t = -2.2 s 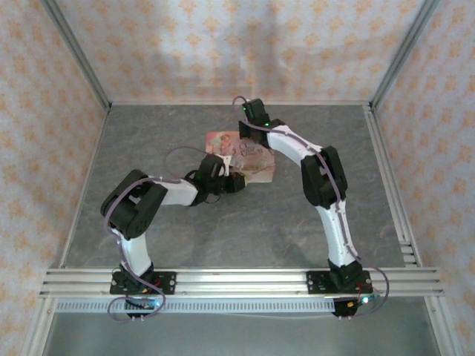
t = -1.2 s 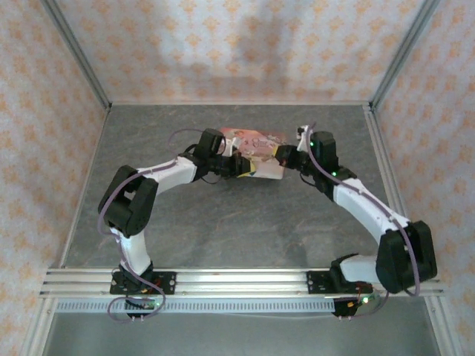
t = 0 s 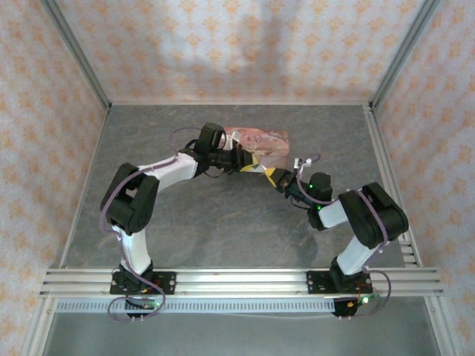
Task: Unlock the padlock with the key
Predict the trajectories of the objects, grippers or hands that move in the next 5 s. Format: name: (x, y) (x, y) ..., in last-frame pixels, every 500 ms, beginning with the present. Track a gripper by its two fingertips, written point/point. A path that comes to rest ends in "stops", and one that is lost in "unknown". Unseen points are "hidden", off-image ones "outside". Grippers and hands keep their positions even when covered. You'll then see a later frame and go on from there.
pink printed box: (255, 151) (255, 150) (255, 148) (255, 147) (255, 146) (254, 145) (253, 144) (253, 143) (252, 143) (250, 141) (248, 141)
small blue padlock: (255, 167) (254, 166) (254, 164) (253, 162) (253, 161) (253, 160) (252, 158) (251, 157) (251, 156) stops
small silver key: (262, 169) (260, 169) (259, 168) (259, 166) (258, 165) (257, 163) (257, 162) (256, 160) (256, 158) (255, 156) (253, 156)
robot's left gripper: (255, 163)/(256, 162) (255, 163)/(256, 162) (255, 160)/(256, 159) (255, 158)/(256, 158) (255, 158)/(256, 157) (254, 157)/(255, 156) (254, 156)/(255, 155) (253, 154)/(254, 154) (253, 153)/(254, 152) stops
robot's right gripper: (267, 172)/(267, 172) (263, 174)/(263, 174) (261, 170)/(261, 170) (261, 169)/(261, 169) (261, 168)/(261, 168) (260, 165)/(260, 165) (259, 165)/(259, 165) (259, 162)/(259, 162) (259, 160)/(259, 160) (256, 156)/(256, 156) (253, 154)/(253, 155)

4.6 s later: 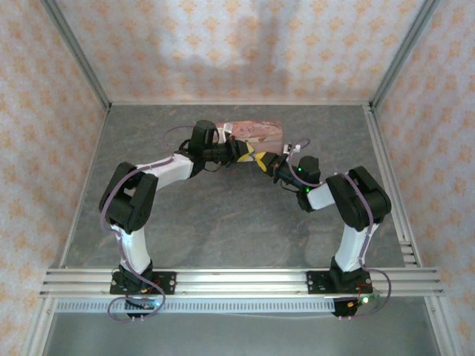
pink printed box: (249, 141) (248, 141) (255, 149) stops
small blue padlock: (250, 154) (248, 154) (255, 169) (256, 171) (256, 171) (256, 171) (256, 171) (259, 174) (259, 170) stops
small silver key: (255, 156) (252, 156) (260, 171) (261, 174) (261, 174) (261, 174) (261, 174) (263, 177) hidden hidden hidden
robot's left gripper: (252, 152)/(253, 152) (250, 153)/(251, 153) (255, 165)/(256, 165) (256, 167)/(257, 167) (256, 167)/(257, 166) (257, 168)/(258, 167) (258, 167)/(259, 167) (259, 171)/(260, 170) (260, 169)/(261, 168) stops
robot's right gripper: (256, 156)/(256, 156) (252, 154)/(252, 157) (260, 169)/(261, 174) (270, 181)/(272, 183) (267, 178)/(267, 178) (264, 177)/(264, 177) (263, 175)/(263, 175) (266, 181)/(271, 183) (271, 184)/(280, 184) (265, 174)/(275, 172) (261, 176)/(271, 174)

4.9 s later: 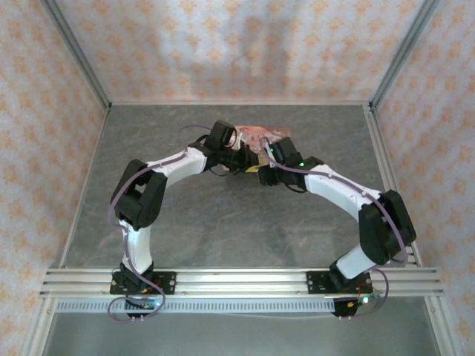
small blue padlock: (258, 167) hidden hidden hidden hidden (252, 177) (250, 179) (249, 181) (250, 178) stops
robot's left gripper: (260, 165)/(261, 165) (259, 165)/(261, 164) (259, 164)/(260, 163) (258, 164)/(259, 163) (255, 169)/(257, 168) (253, 172)/(256, 171) (248, 180)/(254, 177) (240, 182)/(246, 179) (243, 187)/(252, 185) (244, 181)/(255, 179) (246, 178)/(257, 177)
robot's right gripper: (263, 176)/(272, 174) (261, 173)/(269, 171) (259, 171)/(266, 168) (261, 170)/(263, 169) (260, 175)/(260, 175) (257, 182)/(262, 181) (261, 184)/(267, 183) (259, 188)/(266, 186) (262, 178)/(268, 177) (264, 170)/(270, 170) (263, 128)/(274, 128)

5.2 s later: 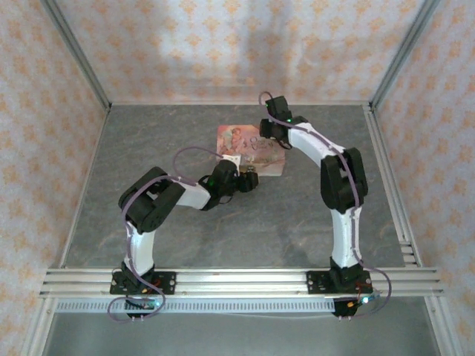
pink printed box: (251, 151) (252, 148) (252, 147) (252, 144) (252, 143) (251, 142) (250, 142) (252, 142) stops
small blue padlock: (251, 175) hidden hidden hidden hidden hidden hidden hidden (252, 162) stops
robot's left gripper: (247, 177)/(257, 177) (256, 176)/(264, 178) (249, 173)/(259, 173) (249, 171)/(259, 172) (261, 170)/(268, 171) (257, 167)/(263, 167) (251, 168)/(255, 167) (250, 171)/(252, 171) (253, 163)/(254, 163) stops
robot's right gripper: (265, 129)/(274, 130) (264, 127)/(273, 128) (264, 127)/(272, 127) (263, 126)/(271, 126) (265, 124)/(272, 124) (265, 124)/(271, 124) (265, 124)/(271, 124) (267, 131)/(273, 132) (265, 167)/(274, 167) (259, 178)/(268, 176) (253, 168)/(262, 165)

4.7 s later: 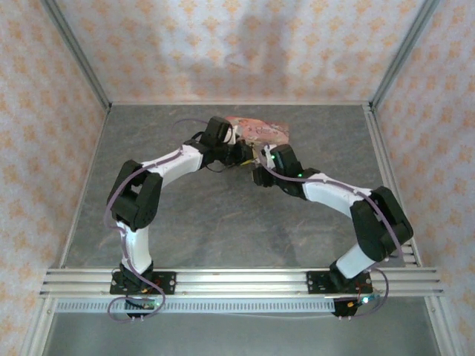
small blue padlock: (252, 159) (251, 163) (249, 161) (250, 161) (250, 163) (247, 170) (245, 173) (240, 172) hidden hidden hidden
robot's left gripper: (254, 157)/(255, 157) (253, 161)/(254, 160) (252, 158)/(253, 158) (252, 159)/(252, 159) (250, 161)/(254, 159) (246, 170)/(250, 168) (239, 176)/(244, 174) (218, 169)/(227, 166) (200, 176)/(210, 171) stops
robot's right gripper: (256, 174)/(264, 172) (254, 167)/(262, 165) (251, 164)/(258, 161) (254, 165)/(254, 165) (252, 166)/(252, 166) (250, 175)/(252, 174) (252, 179)/(257, 178) (239, 179)/(249, 176) (235, 172)/(246, 170) (239, 172)/(249, 171) (244, 176)/(246, 175)

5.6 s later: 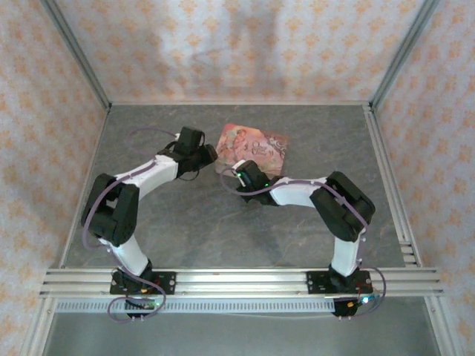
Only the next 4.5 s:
pink printed box: (252, 152) (252, 152) (253, 153) (253, 153) (253, 153) (253, 153) (254, 153) (255, 154) (259, 155) (266, 158)
robot's left gripper: (203, 160)/(213, 154) (211, 152)/(219, 147) (214, 149)/(218, 146) (214, 148)/(217, 146) (215, 147)/(217, 146) (214, 144)/(215, 144) (216, 145)/(217, 145) (217, 143)/(217, 143) (216, 142)/(216, 142) (228, 149)/(228, 149)
robot's right gripper: (246, 185)/(247, 184) (246, 184)/(247, 183) (242, 181)/(243, 180) (242, 181)/(243, 180) (242, 183)/(243, 182) (237, 182)/(237, 182) (240, 182)/(240, 182) (239, 181)/(239, 181) (235, 182)/(235, 182) (242, 193)/(250, 188)

